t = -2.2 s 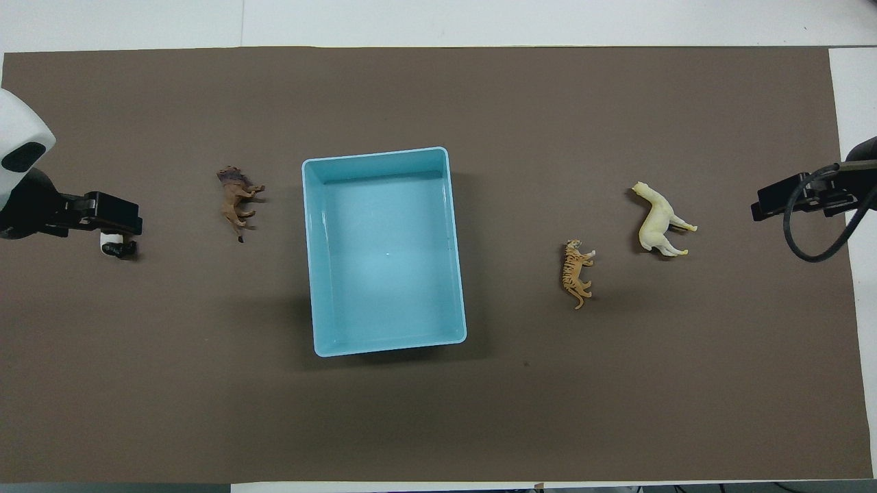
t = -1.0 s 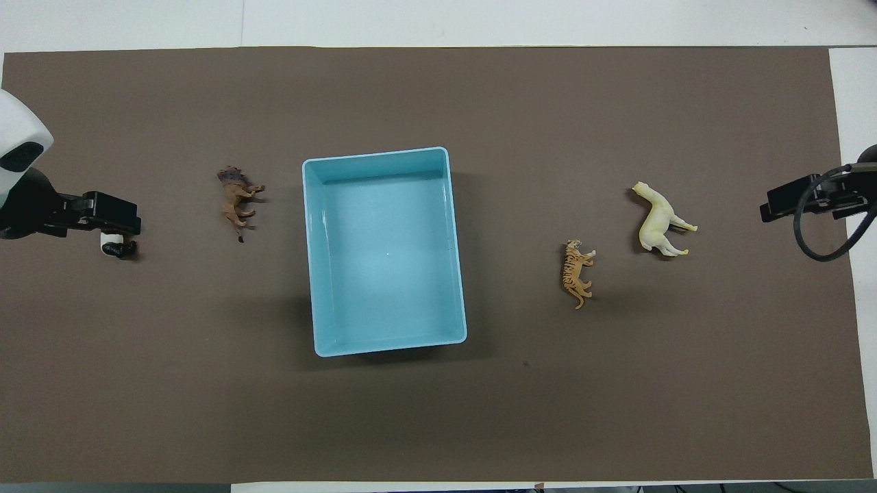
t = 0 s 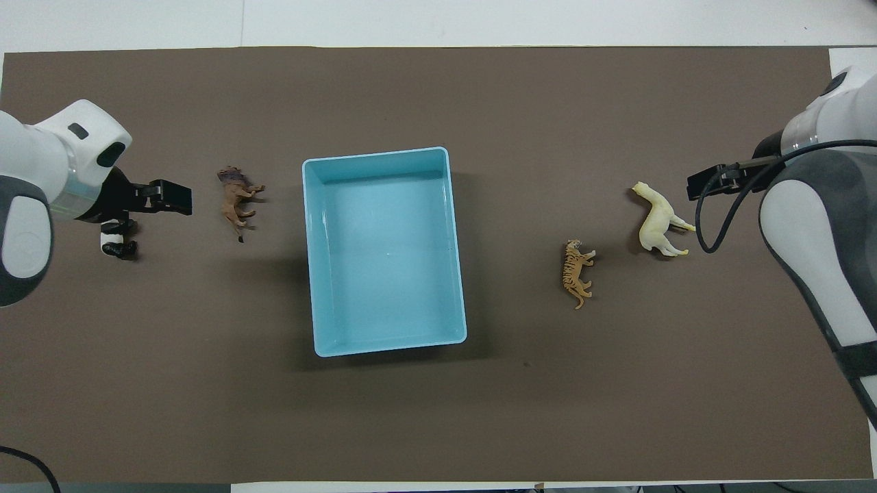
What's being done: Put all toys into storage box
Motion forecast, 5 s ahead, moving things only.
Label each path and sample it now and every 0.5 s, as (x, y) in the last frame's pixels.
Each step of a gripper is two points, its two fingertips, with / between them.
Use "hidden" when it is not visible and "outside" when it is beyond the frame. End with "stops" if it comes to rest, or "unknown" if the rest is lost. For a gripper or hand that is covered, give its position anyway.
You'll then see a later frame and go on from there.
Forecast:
brown toy lion: (238, 200) (238, 200) (238, 200) (238, 200) (238, 200) (238, 200) (242, 192) (239, 190) (254, 195) (322, 223) (388, 249)
cream toy llama: (660, 223) (660, 223) (660, 223) (661, 223) (663, 223) (660, 186) (554, 188) (463, 207) (401, 247) (397, 300) (396, 300)
robot's left gripper: (220, 206)/(165, 213) (243, 205)/(194, 215) (248, 208)/(199, 216) (257, 214)/(210, 214) (258, 210)/(212, 209) (251, 209)/(224, 211) (255, 201)/(227, 206) (247, 196)/(218, 205) (287, 204)/(258, 217) (343, 224)/(314, 236) (380, 236)/(331, 258)
robot's right gripper: (739, 183)/(682, 190) (684, 210)/(633, 212) (678, 231)/(629, 229) (676, 234)/(630, 227) (671, 229)/(647, 227) (669, 198)/(642, 195) (546, 210)/(518, 200) (432, 229)/(405, 215) (417, 259)/(365, 234) (570, 207)/(512, 198) (624, 211)/(573, 215)

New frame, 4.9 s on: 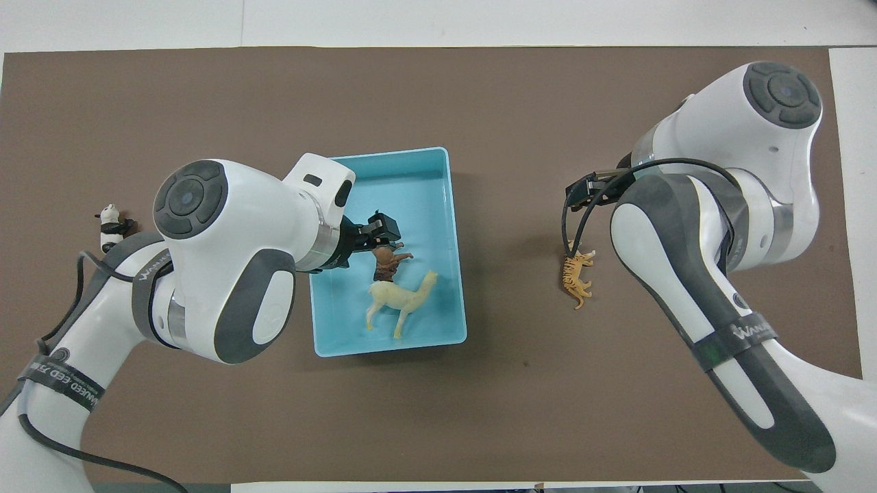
brown toy lion: (388, 256) (388, 229) (388, 229) (388, 229) (388, 229) (388, 229) (389, 228) (392, 225) (396, 223) stops
orange toy tiger: (577, 273) (577, 273) (577, 273) (577, 273) (578, 269) (559, 236) (512, 209) (420, 192) (370, 186) stops
black and white toy panda: (115, 234) hidden (115, 234) (115, 234) (114, 233) (113, 233) (109, 229) (100, 217) (186, 210) (332, 217) (358, 234)
robot's left gripper: (388, 240)/(347, 257) (258, 210)/(202, 231) (106, 199)/(49, 209) (117, 216)/(67, 223) (121, 225)/(72, 232) (133, 230)/(86, 239) (131, 233)/(100, 239) (122, 228)/(107, 233) (206, 194)/(203, 196) (346, 217)/(337, 223) (365, 210)/(321, 240)
robot's right gripper: (627, 201)/(574, 204) (610, 249)/(560, 248) (603, 265)/(555, 256) (600, 271)/(555, 261) (588, 272)/(564, 267) (582, 251)/(565, 247) (483, 185)/(469, 171) (398, 210)/(379, 180) (454, 218)/(417, 176) (584, 209)/(532, 186) (756, 225)/(688, 219)

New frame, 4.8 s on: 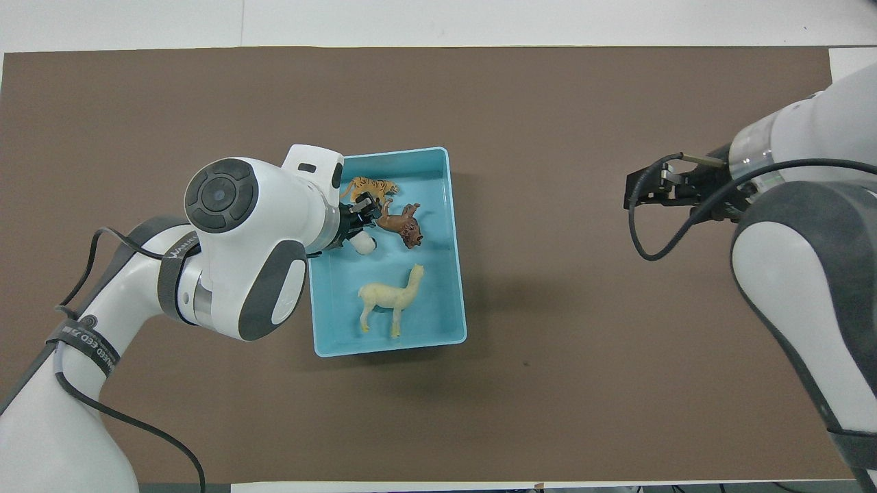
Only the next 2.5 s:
robot's left gripper: (368, 218)/(337, 239) (295, 193)/(245, 224) (137, 226)/(71, 240) (122, 217)/(55, 222) (127, 215)/(60, 218) (118, 216)/(49, 219)
robot's right gripper: (698, 217)/(637, 205) (841, 221)/(768, 220) outside/(828, 223) outside/(810, 222) stops

